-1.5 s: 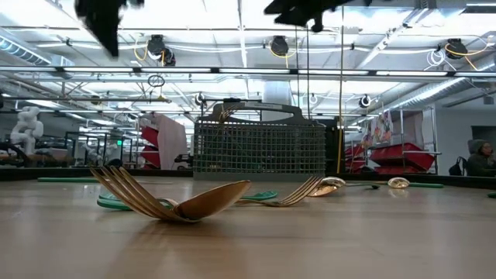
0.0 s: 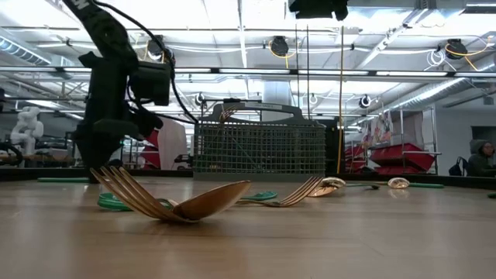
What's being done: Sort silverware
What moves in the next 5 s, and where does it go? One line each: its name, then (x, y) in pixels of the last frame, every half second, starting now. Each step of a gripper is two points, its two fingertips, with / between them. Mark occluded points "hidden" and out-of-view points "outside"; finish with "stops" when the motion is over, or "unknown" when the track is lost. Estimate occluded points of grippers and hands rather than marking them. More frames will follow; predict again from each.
gold knife with green handle: (99, 181) (133, 181) (166, 182) (186, 182) (186, 182) (186, 182) (210, 183) (254, 185) (274, 186) (282, 186) (280, 177)
robot's left gripper: (95, 190)/(96, 190) (106, 165)/(106, 165) (124, 184)/(124, 184) (220, 160)/(220, 160) (142, 104)/(142, 104) (116, 162)/(116, 162) (141, 184)/(141, 184) (148, 182)/(148, 182) (146, 175)/(146, 175) (142, 175)/(142, 175) (137, 177)/(137, 177)
robot's right gripper: (290, 8)/(296, 15) (292, 6)/(298, 13) (293, 8)/(299, 16) (294, 22)/(300, 29) (253, 93)/(261, 100) (215, 101)/(223, 105) (224, 102)/(231, 106) (254, 120)/(256, 122) (281, 170)/(264, 167) (290, 209)/(278, 205) (277, 195)/(276, 195)

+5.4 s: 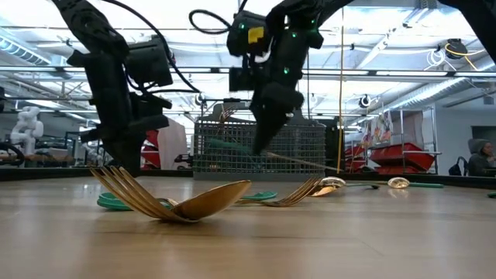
gold knife with green handle: (274, 155) (243, 72) (229, 71) (223, 106) (219, 134) stops
gold spoon with green handle: (339, 186) (339, 186) (339, 186) (339, 186) (339, 186) (339, 186) (335, 181) (313, 155) (291, 129) (285, 123) (278, 117)
robot's right gripper: (256, 150)/(256, 150) (233, 62)/(233, 62) (224, 62)/(224, 62) (221, 83)/(223, 84) (237, 67)/(239, 72) (332, 101)/(317, 111) (346, 170)/(328, 171) (340, 206)/(338, 205) (276, 125)/(276, 125) (272, 45)/(272, 45) (266, 91)/(266, 91)

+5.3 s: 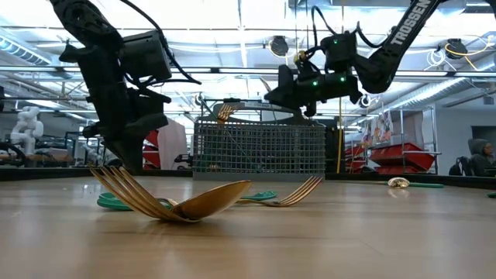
gold spoon with green handle: (274, 113) (282, 130) (289, 144) stops
gold spoon with green handle: (383, 183) (383, 183) (383, 183) (383, 183) (383, 183) (390, 182) (414, 167) (379, 137) (329, 104) (303, 111) (289, 132)
robot's right gripper: (263, 97)/(267, 100) (267, 87)/(274, 94) (353, 111)/(352, 112) (382, 143)/(398, 145) (391, 164)/(412, 166) (394, 194)/(406, 195) (416, 177)/(416, 177) (388, 90)/(388, 90) (329, 71)/(329, 71) (312, 100)/(312, 100) (313, 110)/(307, 105)

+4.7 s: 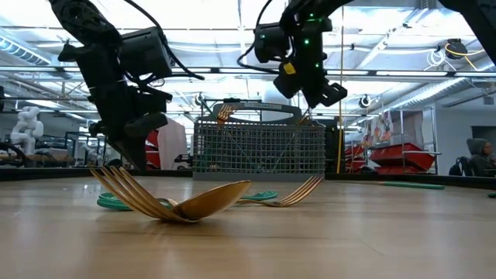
gold spoon with green handle: (298, 123) (282, 138) (284, 142) stops
gold knife with green handle: (391, 184) (391, 184) (391, 184) (391, 184) (392, 184) (393, 177) (381, 181) (377, 183) (382, 183) (387, 183) (392, 183)
robot's right gripper: (313, 107)/(312, 106) (314, 106)/(308, 99) (369, 115)/(371, 115) (381, 170)/(385, 170) (390, 196)/(393, 195) (400, 183)/(400, 183) (378, 145)/(378, 145) (374, 159)/(380, 159) (393, 195)/(398, 194) (394, 186)/(394, 186) (394, 158)/(394, 158)

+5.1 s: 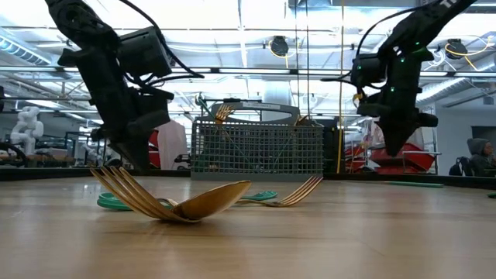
gold knife with green handle: (393, 183) (393, 183) (393, 183) (393, 183) (396, 183) (403, 183) (406, 183) (409, 184) (407, 171) (368, 119) (308, 60)
robot's right gripper: (391, 157)/(392, 157) (373, 154)/(382, 156) (356, 148)/(364, 150) (368, 177)/(376, 177) (389, 184)/(397, 183) (393, 168)/(402, 168) (400, 184)/(417, 184) (419, 195)/(420, 195) (419, 179)/(419, 179) (361, 122)/(361, 122) (308, 62)/(308, 62)

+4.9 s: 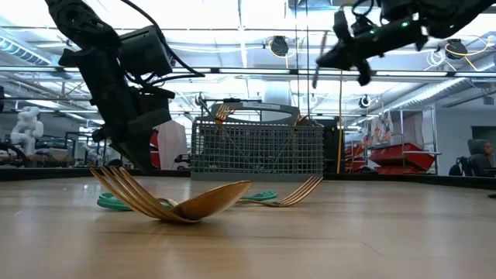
gold knife with green handle: (319, 60) (265, 56) (239, 98) (225, 136) stops
gold fork with green handle: (494, 195) (494, 195) (494, 195) (494, 195) (494, 195) (494, 195) (494, 195) (489, 161) (474, 76) (341, 65) (308, 73)
robot's right gripper: (317, 64)/(317, 64) (262, 61)/(262, 61) (237, 100)/(237, 100) (240, 88)/(247, 94) (400, 60)/(404, 75) outside outside outside (476, 83)/(476, 83) (343, 71)/(343, 71) (314, 72)/(314, 72)

